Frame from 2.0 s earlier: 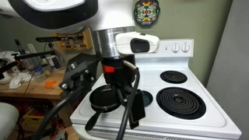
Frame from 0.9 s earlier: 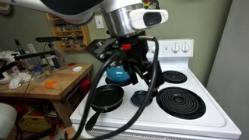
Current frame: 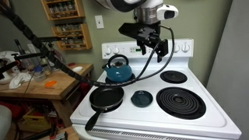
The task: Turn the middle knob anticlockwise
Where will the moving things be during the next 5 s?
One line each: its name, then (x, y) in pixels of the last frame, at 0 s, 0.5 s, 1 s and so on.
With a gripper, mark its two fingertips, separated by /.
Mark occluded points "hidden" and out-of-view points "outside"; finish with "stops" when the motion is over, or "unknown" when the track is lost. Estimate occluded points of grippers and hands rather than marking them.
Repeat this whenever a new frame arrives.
gripper: (159, 62)/(145, 55) (161, 57)/(147, 51) (161, 54)/(149, 48) (162, 52)/(151, 47) (163, 51)/(152, 46) (157, 50)/(147, 44) (156, 51)/(147, 45) (158, 53)/(149, 47) (158, 50)/(152, 46) (157, 51)/(153, 48) (156, 50)/(154, 49)

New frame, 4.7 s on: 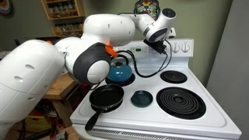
gripper: (157, 51)/(153, 48) (156, 50)/(154, 49) (153, 52)/(151, 51) (158, 52)/(152, 48) (156, 51)/(153, 50) (157, 51)/(153, 50) (156, 51)/(154, 50) (156, 51)/(154, 50) (156, 50)/(154, 50) (157, 51)/(152, 51) (158, 48)/(147, 48)

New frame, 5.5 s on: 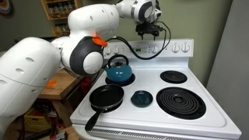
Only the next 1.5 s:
gripper: (155, 40)/(143, 39) (159, 32)/(148, 30) (156, 31)/(145, 29) (149, 34)/(140, 33)

